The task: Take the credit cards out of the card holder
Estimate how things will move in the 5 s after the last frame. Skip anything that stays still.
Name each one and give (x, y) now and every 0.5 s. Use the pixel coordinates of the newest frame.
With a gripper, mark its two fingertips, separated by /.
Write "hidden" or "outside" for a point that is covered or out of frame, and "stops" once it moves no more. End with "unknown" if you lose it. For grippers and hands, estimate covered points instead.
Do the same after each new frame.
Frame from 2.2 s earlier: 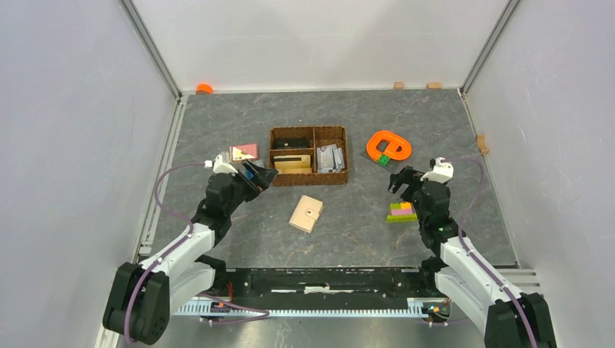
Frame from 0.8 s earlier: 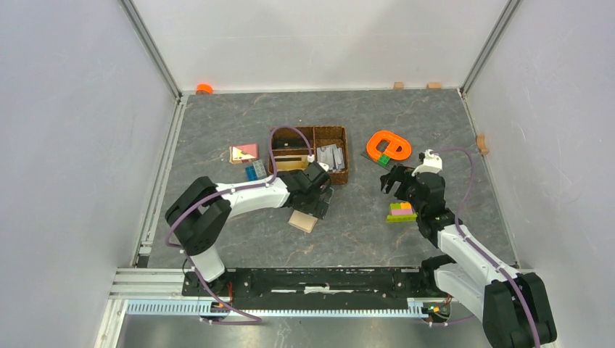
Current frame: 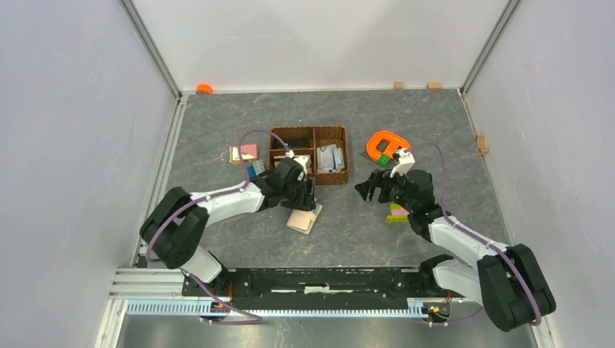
beige card holder: (305, 216) (306, 208) (310, 203) (308, 199) (308, 199) (311, 204) (320, 192) (319, 195) (318, 198) stops
robot's left gripper: (300, 204)/(314, 206) (299, 195)/(311, 195) (308, 191)/(318, 191) (303, 187)/(314, 188) (300, 189)/(311, 189) (305, 191)/(316, 191) (301, 187)/(316, 189) (302, 186)/(312, 190) (315, 191)/(316, 191) (309, 190)/(310, 190) (315, 197)/(315, 197)
robot's right gripper: (356, 185)/(376, 182) (326, 203)/(340, 188) (308, 218)/(321, 200) (309, 213)/(324, 195) (307, 212)/(322, 191) (307, 207)/(313, 200) (319, 197)/(321, 194) (318, 201)/(320, 197) (316, 207)/(319, 197) (318, 200)/(331, 186) (314, 205)/(329, 189)

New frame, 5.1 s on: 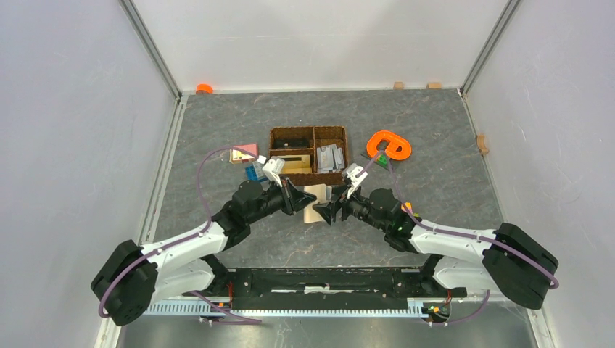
robot's left gripper: (315, 197)/(315, 197) (309, 192)/(309, 192) (307, 193)/(307, 194) (306, 194)/(306, 194) (308, 196)/(309, 196) (308, 195)/(309, 195) (302, 194)/(307, 195) (301, 197)/(319, 199) (304, 202)/(323, 205) (308, 203)/(320, 205) (302, 199)/(319, 201)
robot's right gripper: (315, 204)/(330, 189) (329, 187)/(348, 178) (342, 181)/(360, 175) (331, 194)/(353, 180) (324, 200)/(338, 189) (324, 197)/(329, 193) (327, 197)/(327, 197) (330, 203)/(330, 203) (330, 202)/(330, 202) (332, 201)/(332, 201) (336, 199)/(336, 199)

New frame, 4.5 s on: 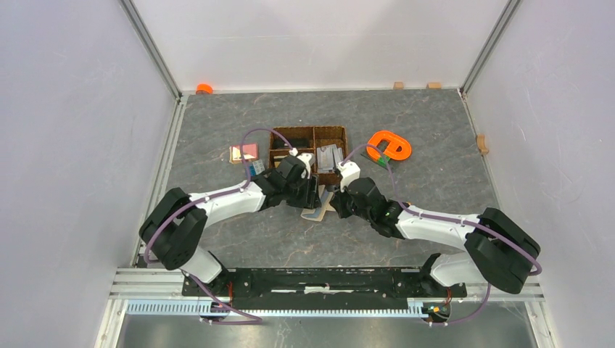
robot's left gripper: (307, 202)/(319, 204) (301, 199)/(319, 201) (300, 199)/(321, 202) (298, 199)/(319, 201) (302, 199)/(309, 200) (292, 199)/(306, 200) (298, 204)/(298, 204) (296, 208)/(296, 208) (296, 207)/(296, 207) (292, 204)/(299, 206) (288, 191)/(306, 196)
robot's right gripper: (333, 200)/(333, 200) (337, 199)/(337, 199) (339, 199)/(339, 199) (340, 198)/(340, 198) (340, 198)/(340, 198) (341, 198)/(341, 198) (344, 200)/(344, 200) (342, 202)/(356, 197) (340, 209)/(352, 204) (343, 208)/(343, 208) (343, 206)/(343, 206)

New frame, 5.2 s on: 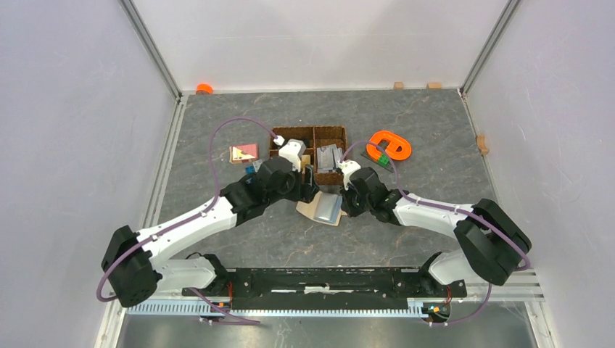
robot's left gripper: (300, 183)/(318, 188) (307, 194)/(324, 199) (312, 204)/(330, 209) (317, 206)/(329, 210) (291, 195)/(307, 197) (312, 196)/(325, 200) (303, 197)/(319, 200) (290, 186)/(309, 189) (285, 189)/(304, 190) (282, 185)/(300, 185) (283, 185)/(301, 185)
robot's right gripper: (343, 206)/(343, 206) (343, 204)/(343, 204) (343, 203)/(343, 203) (343, 204)/(343, 204) (343, 203)/(343, 203) (343, 203)/(343, 203) (342, 204)/(342, 204) (341, 208)/(341, 208) (339, 199)/(339, 199) (331, 177)/(331, 177) (332, 177)/(332, 177)

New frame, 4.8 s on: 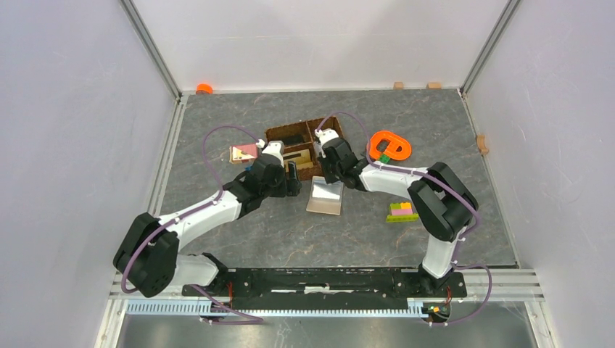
beige card holder: (326, 195) (327, 209) (328, 210) (330, 210) (327, 207) (323, 205) (323, 205) (322, 204) (322, 203) stops
robot's left gripper: (282, 185)/(300, 185) (290, 190)/(308, 191) (300, 199)/(317, 201) (304, 208)/(320, 209) (311, 206)/(311, 206) (310, 203)/(310, 203) (309, 203)/(309, 203) (309, 202)/(309, 202) (308, 202)/(308, 202) (310, 202)/(310, 202) (305, 203)/(312, 202)
robot's right gripper: (328, 172)/(328, 172) (349, 196)/(349, 196) (351, 200)/(351, 200) (350, 199)/(350, 199) (348, 200)/(350, 199) (347, 198)/(371, 192) (345, 199)/(364, 194) (345, 206)/(356, 203) (345, 201)/(352, 198) (349, 195)/(349, 195) (351, 193)/(351, 193)

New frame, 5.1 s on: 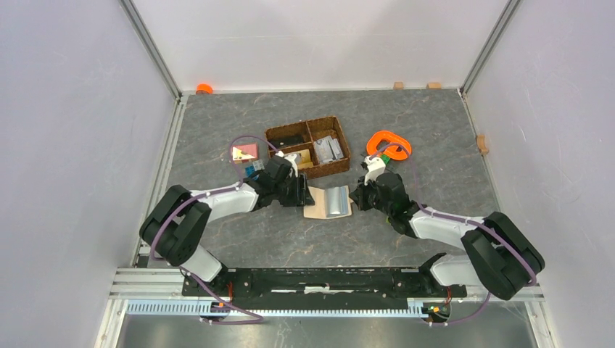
robot's left gripper: (303, 203)/(314, 203) (291, 189)/(310, 190) (288, 194)/(308, 192) (315, 201)/(335, 204) (311, 203)/(332, 208) (298, 199)/(313, 201) (281, 195)/(302, 195) (281, 199)/(303, 197) (299, 201)/(320, 201) (309, 199)/(332, 206) (301, 196)/(321, 203)

